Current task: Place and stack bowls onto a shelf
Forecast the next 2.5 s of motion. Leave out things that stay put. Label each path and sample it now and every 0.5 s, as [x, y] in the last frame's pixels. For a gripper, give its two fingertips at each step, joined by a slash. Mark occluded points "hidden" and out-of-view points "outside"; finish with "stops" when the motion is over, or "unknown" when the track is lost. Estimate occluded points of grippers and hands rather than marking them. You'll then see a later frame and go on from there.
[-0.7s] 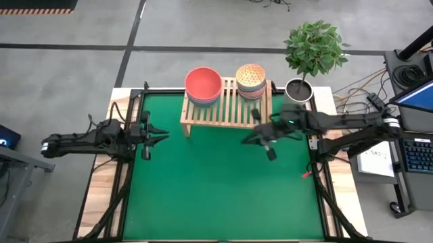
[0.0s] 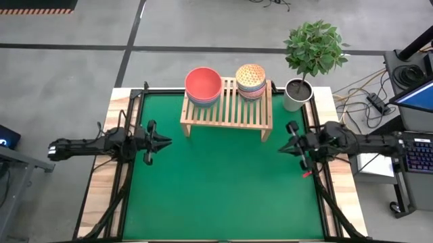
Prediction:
robot's left gripper: [172, 140]/[171, 142] [168, 123]/[168, 124] [169, 124]/[170, 125] stops

